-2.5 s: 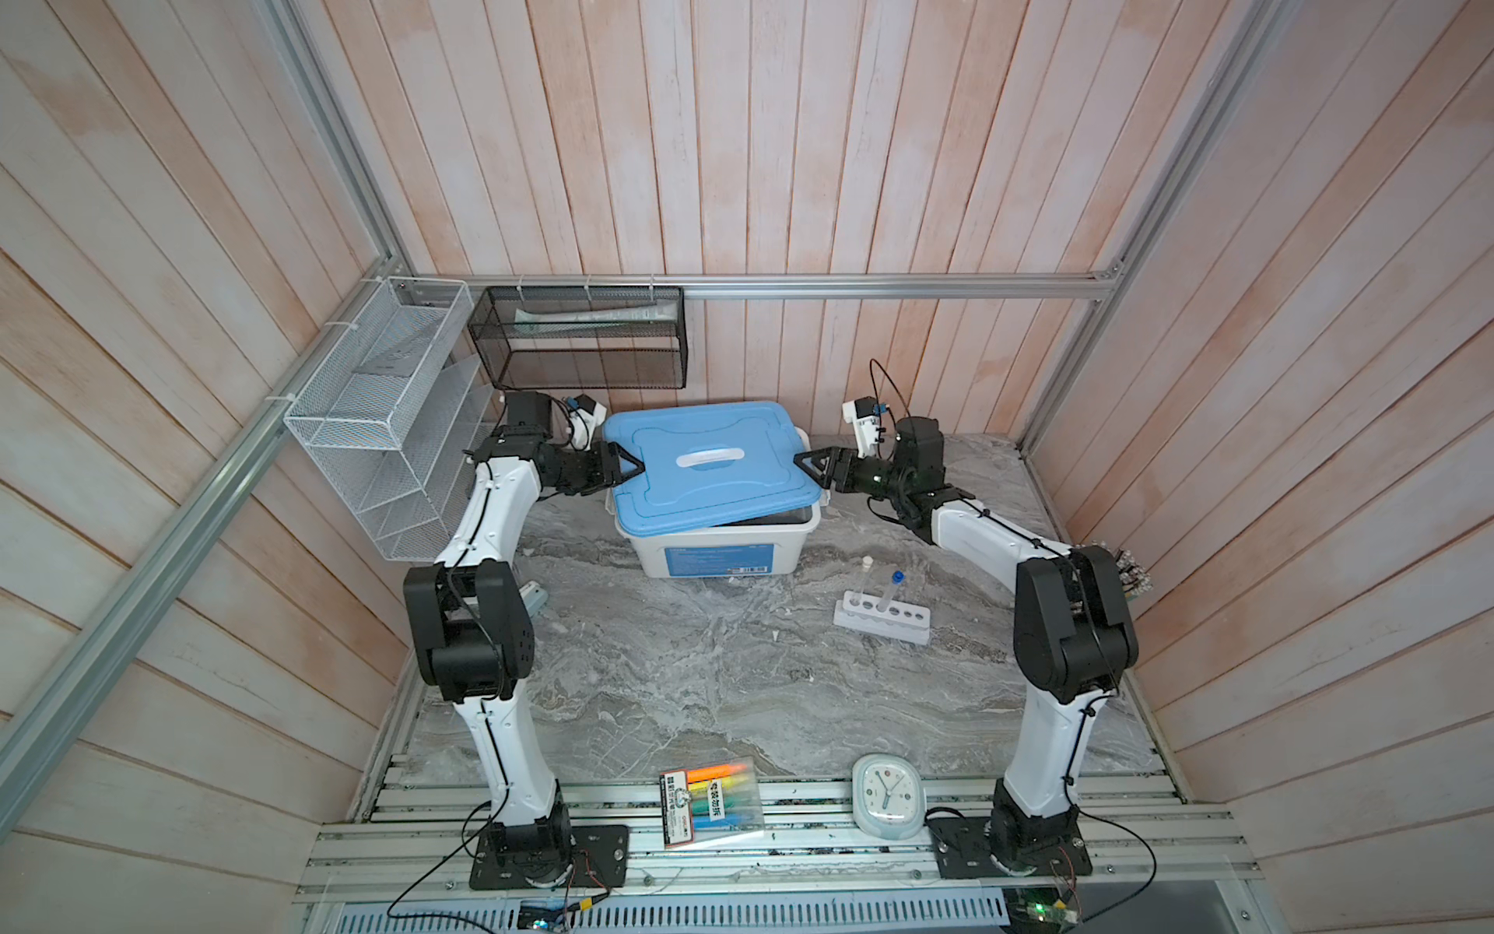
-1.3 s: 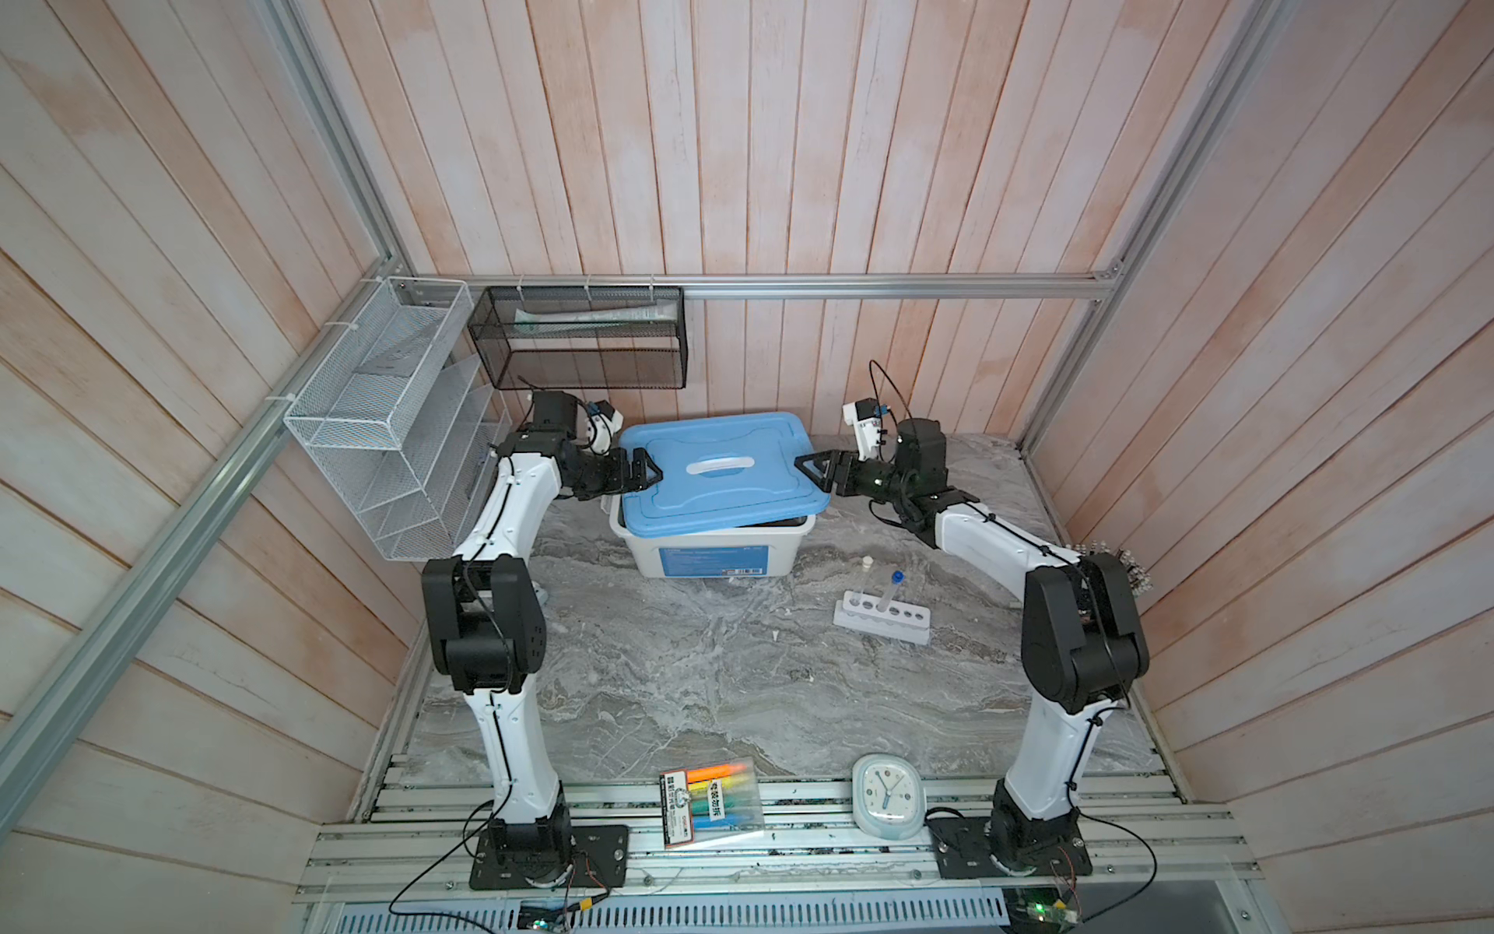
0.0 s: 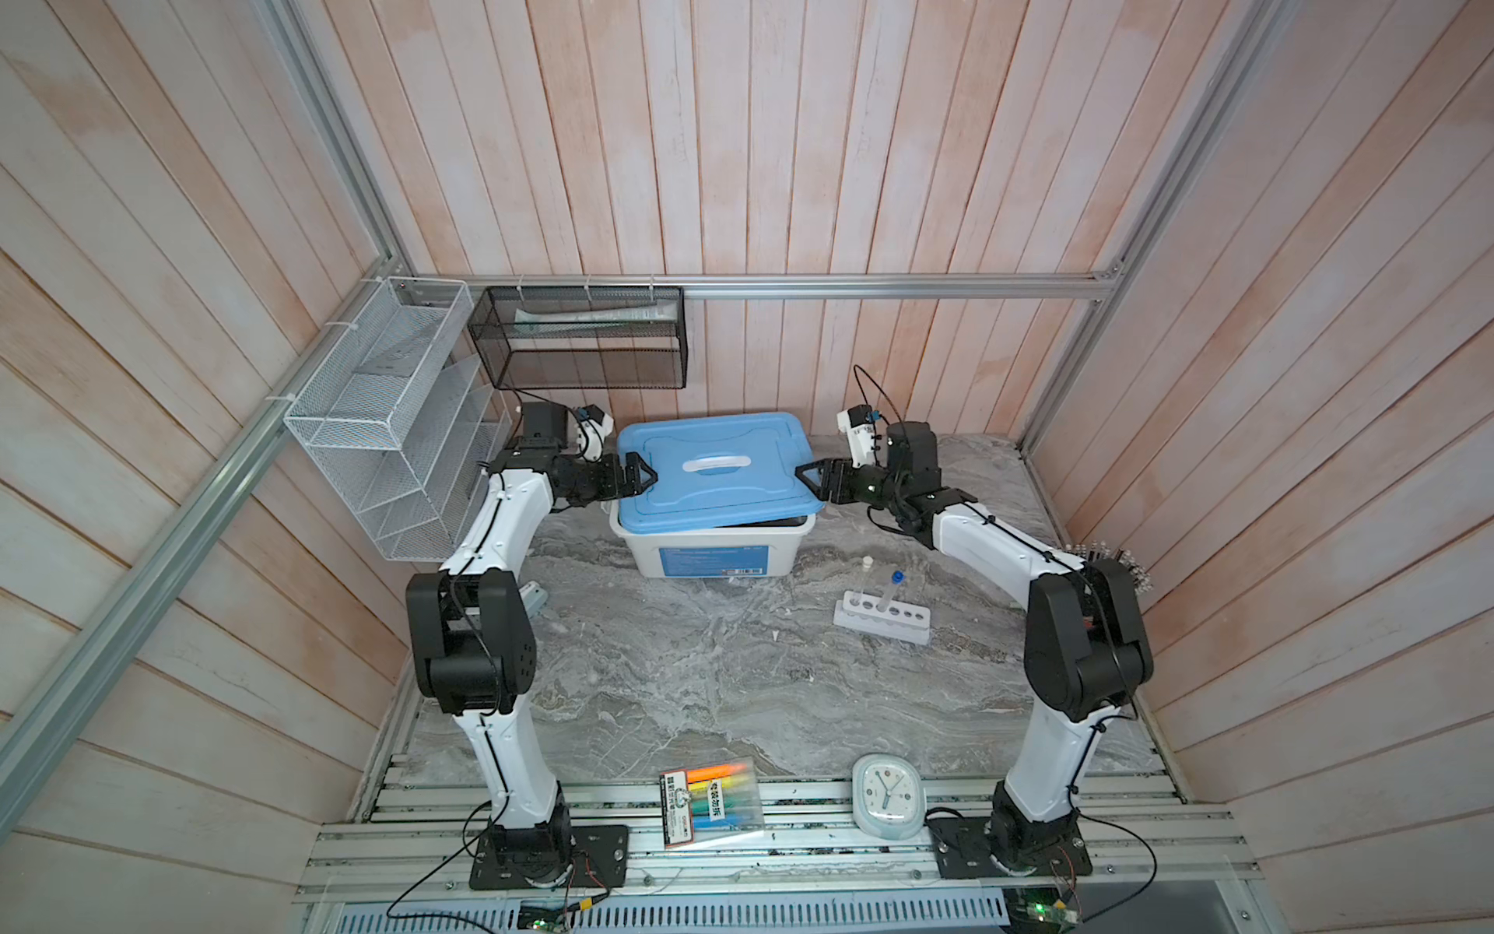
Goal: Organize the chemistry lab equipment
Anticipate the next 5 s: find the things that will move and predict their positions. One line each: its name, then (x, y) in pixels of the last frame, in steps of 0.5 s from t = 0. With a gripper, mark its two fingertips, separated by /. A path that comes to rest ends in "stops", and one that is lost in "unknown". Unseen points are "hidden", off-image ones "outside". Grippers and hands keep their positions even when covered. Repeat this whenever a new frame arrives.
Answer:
robot's left gripper: (613, 486)/(655, 478) (615, 488)/(656, 479) (608, 483)/(650, 474) (596, 473)/(647, 473) (609, 477)/(661, 487) (613, 485)/(664, 498) (610, 490)/(662, 503) (608, 504)/(661, 516) (590, 473)/(646, 479) (665, 465)/(717, 478) (706, 469)/(756, 482)
robot's right gripper: (795, 471)/(817, 470) (795, 478)/(818, 475) (783, 459)/(809, 451) (759, 475)/(786, 452) (744, 495)/(764, 464) (742, 498)/(759, 465) (743, 504)/(760, 470) (742, 510)/(759, 476) (751, 494)/(775, 462) (833, 444)/(865, 437) (838, 453)/(869, 452)

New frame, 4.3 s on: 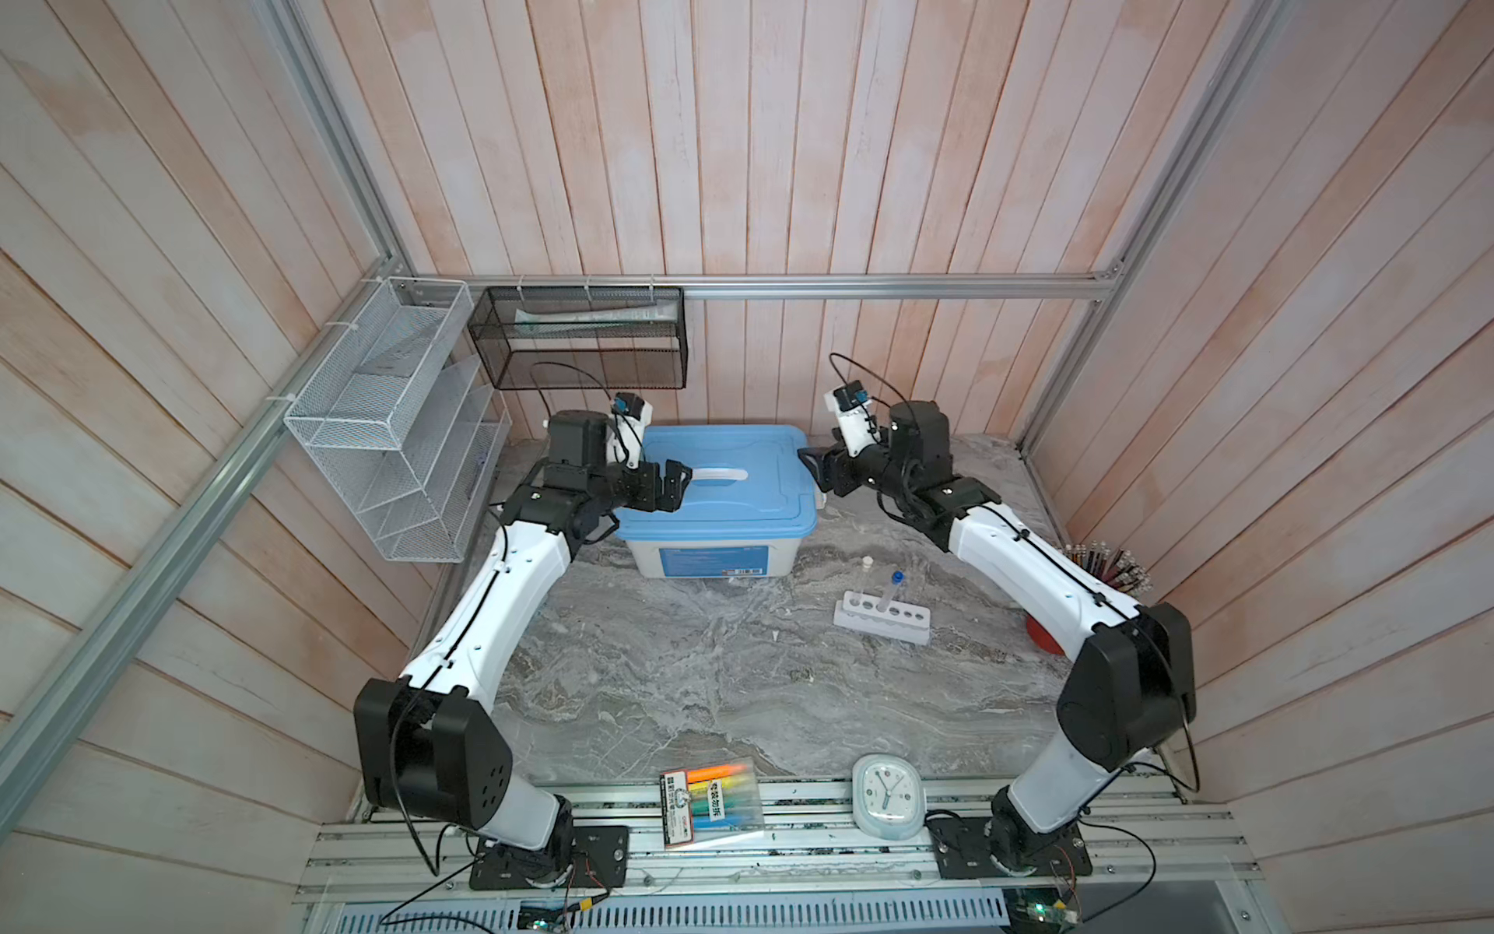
robot's left gripper: (635, 464)/(689, 473) (700, 477)/(749, 491) (716, 467)/(766, 480) stops
robot's right gripper: (799, 452)/(831, 434) (836, 459)/(866, 457) (829, 456)/(860, 457) (823, 455)/(853, 458) (814, 457)/(842, 460) (807, 470)/(833, 474) (803, 474)/(828, 479) (801, 476)/(822, 481) stops

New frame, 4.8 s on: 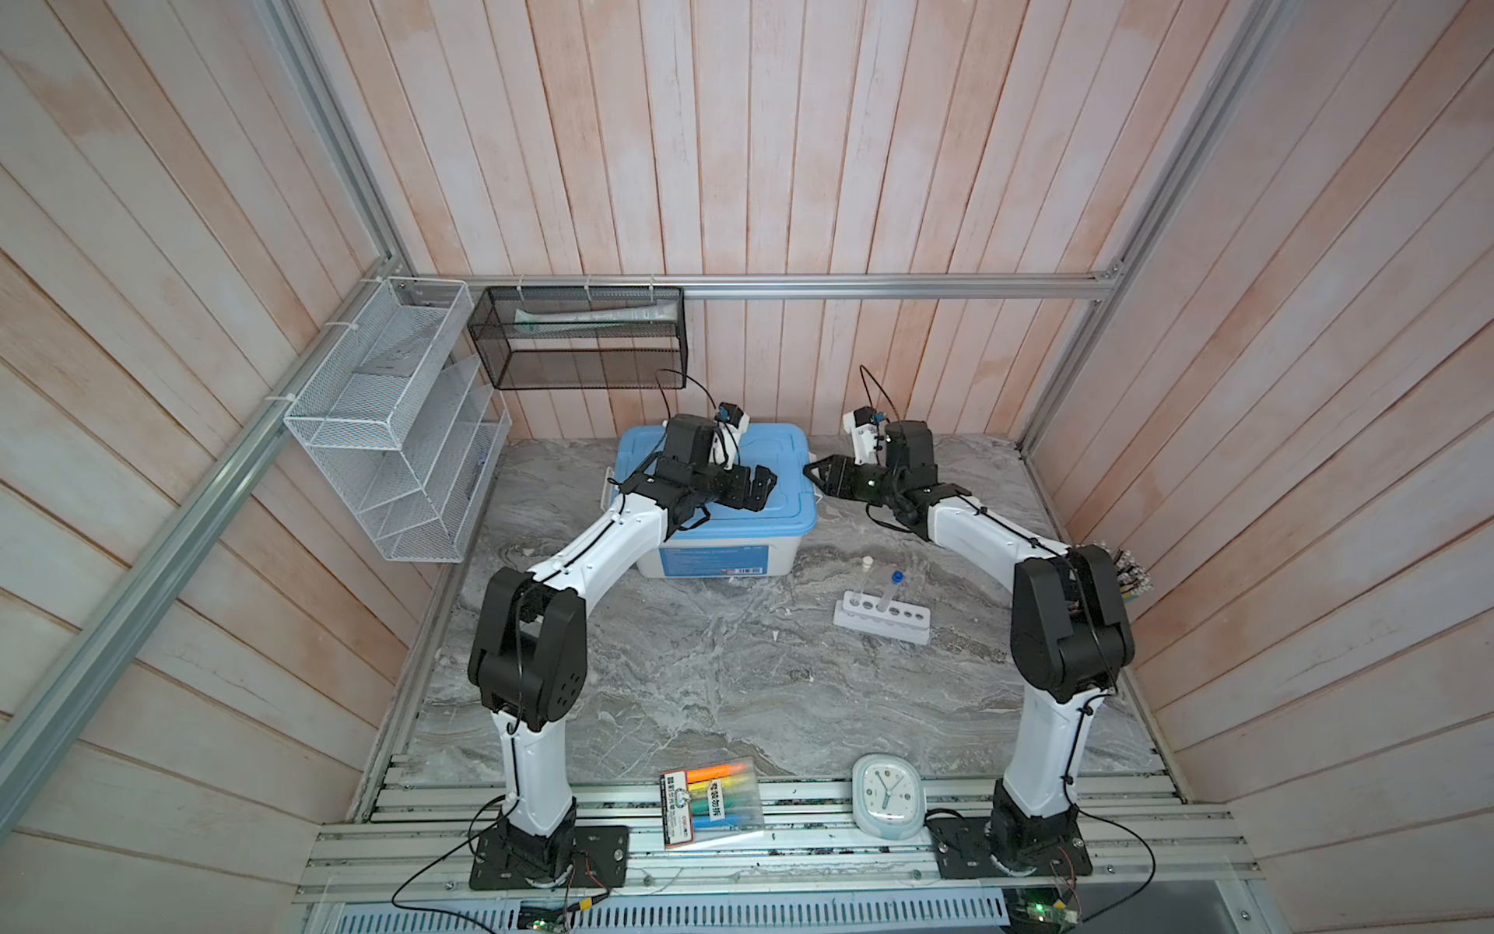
robot's left gripper: (728, 467)/(775, 480) (728, 468)/(775, 481) (727, 468)/(775, 481) (727, 468)/(774, 481) (727, 468)/(774, 481) (677, 474)/(724, 477) (582, 508)/(627, 493) (573, 512)/(607, 491) (586, 516)/(614, 494) (593, 511)/(619, 489) (609, 505)/(633, 485)
robot's right gripper: (804, 470)/(815, 472) (802, 469)/(815, 471) (800, 468)/(813, 469) (796, 465)/(810, 465) (794, 461)/(808, 460) (784, 458)/(802, 456) (718, 450)/(742, 437) (684, 478)/(706, 461) stops

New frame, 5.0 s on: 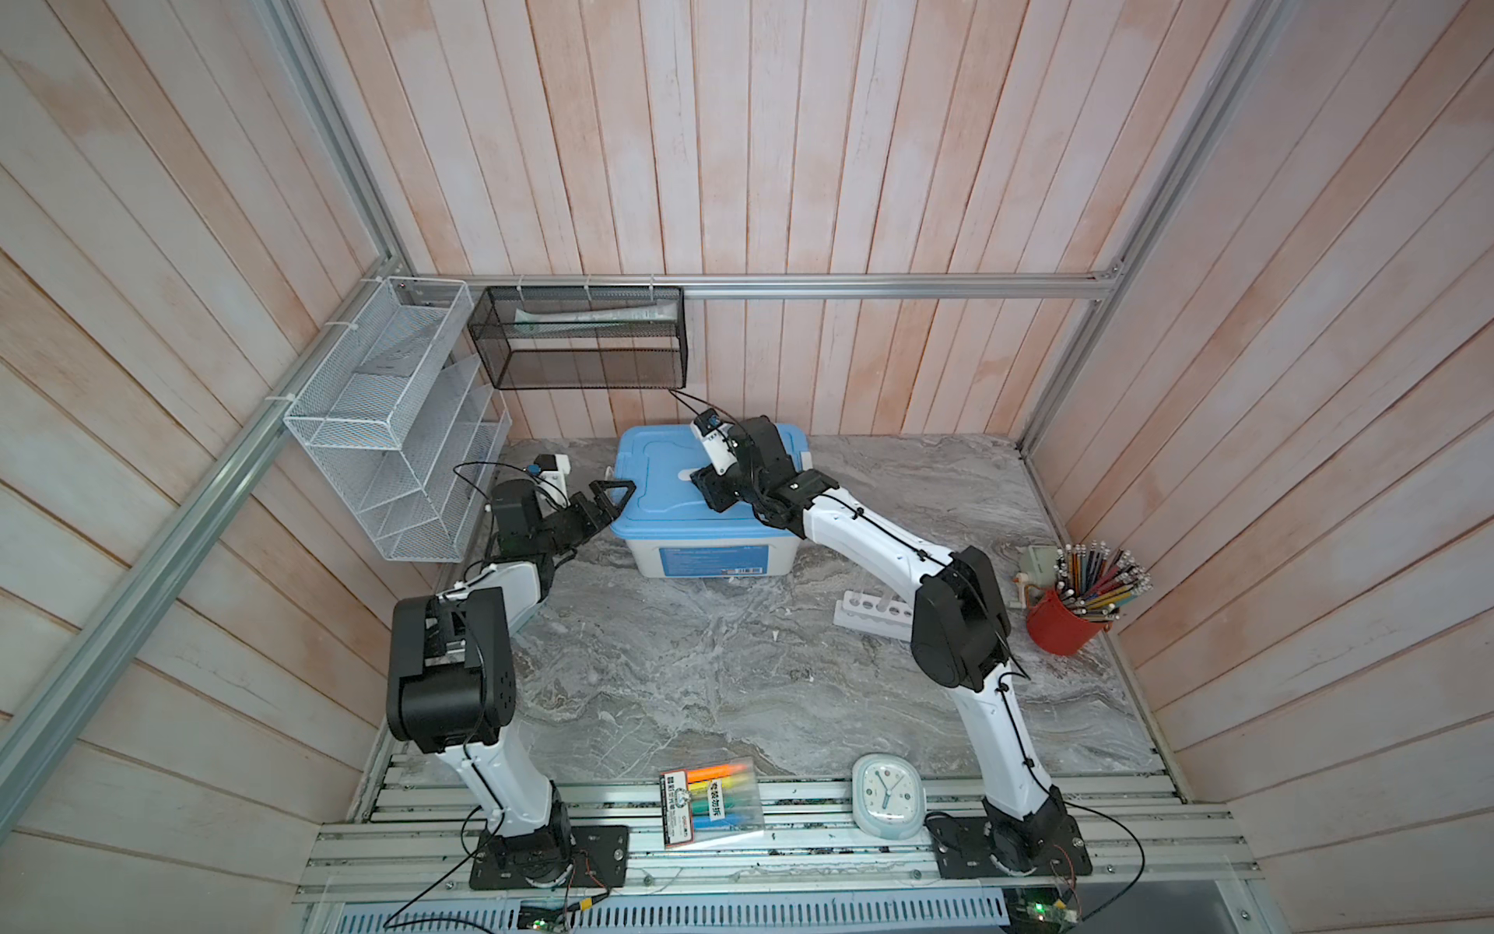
robot's left gripper: (609, 505)/(633, 485) (613, 503)/(637, 485) (608, 499)/(643, 484) (608, 488)/(647, 477) (610, 487)/(650, 476) (610, 484)/(651, 474) (614, 478)/(655, 468) (627, 473)/(667, 466) (588, 465)/(631, 456) (583, 479)/(625, 468) (552, 533)/(599, 517)
robot's right gripper: (690, 478)/(714, 463) (689, 478)/(713, 463) (689, 479)/(713, 463) (689, 479)/(713, 464) (688, 479)/(712, 464) (687, 479)/(711, 464) (688, 478)/(712, 464) (687, 478)/(711, 464) (695, 476)/(718, 462) (781, 458)/(807, 449) (892, 507)/(927, 506)

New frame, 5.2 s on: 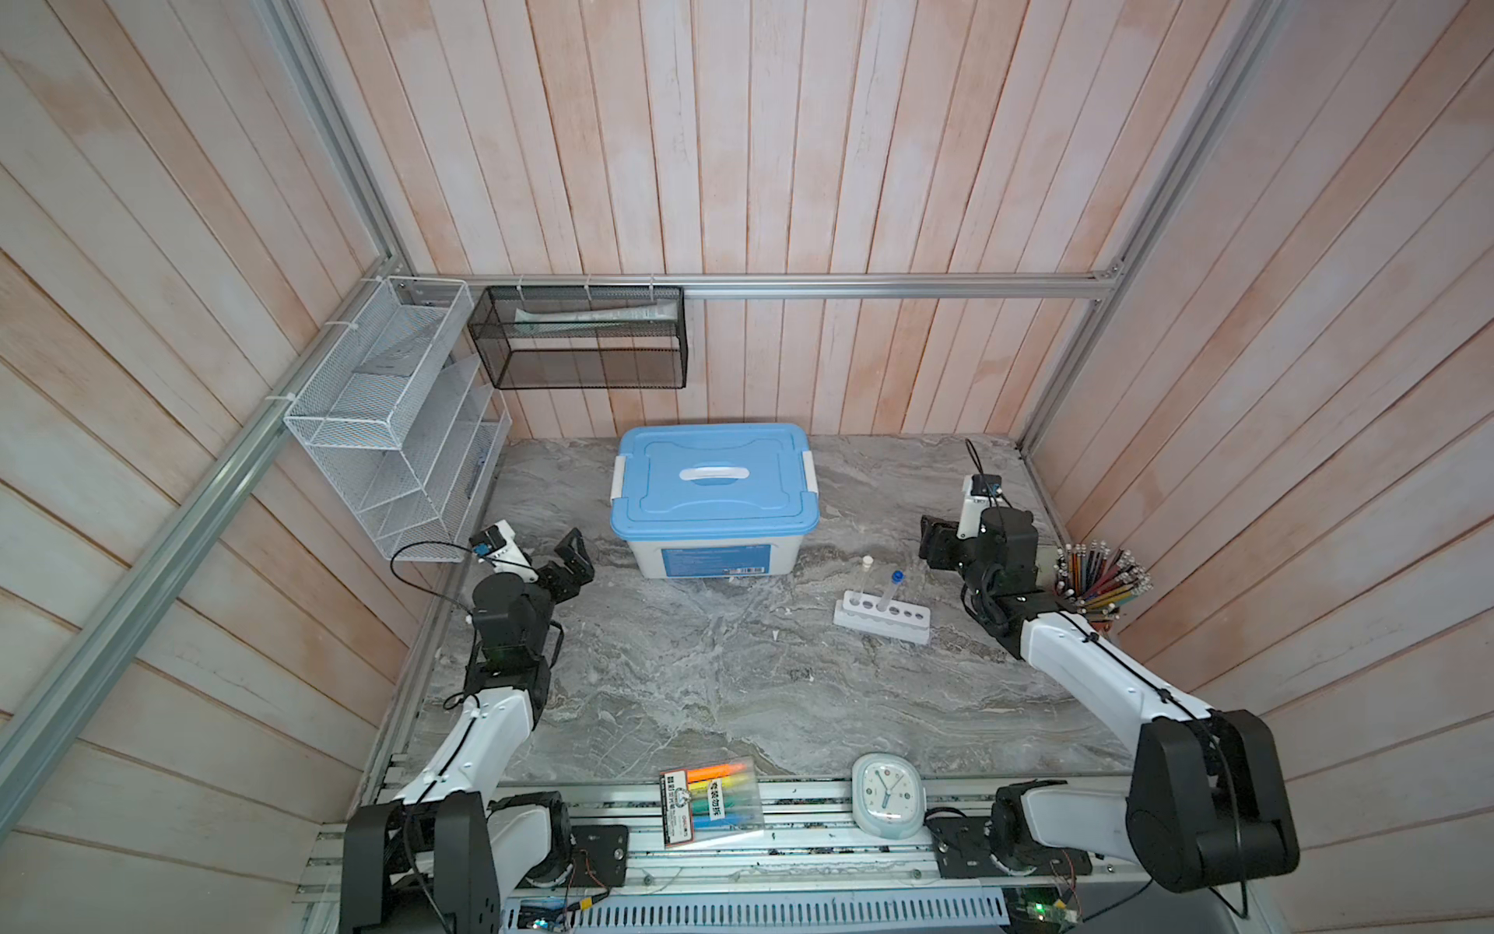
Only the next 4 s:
robot's left gripper: (527, 555)/(576, 532) (508, 573)/(563, 552) (520, 575)/(576, 561) (541, 571)/(596, 565) stops
robot's right gripper: (924, 519)/(963, 523) (941, 553)/(989, 558) (958, 561)/(1009, 570) stops

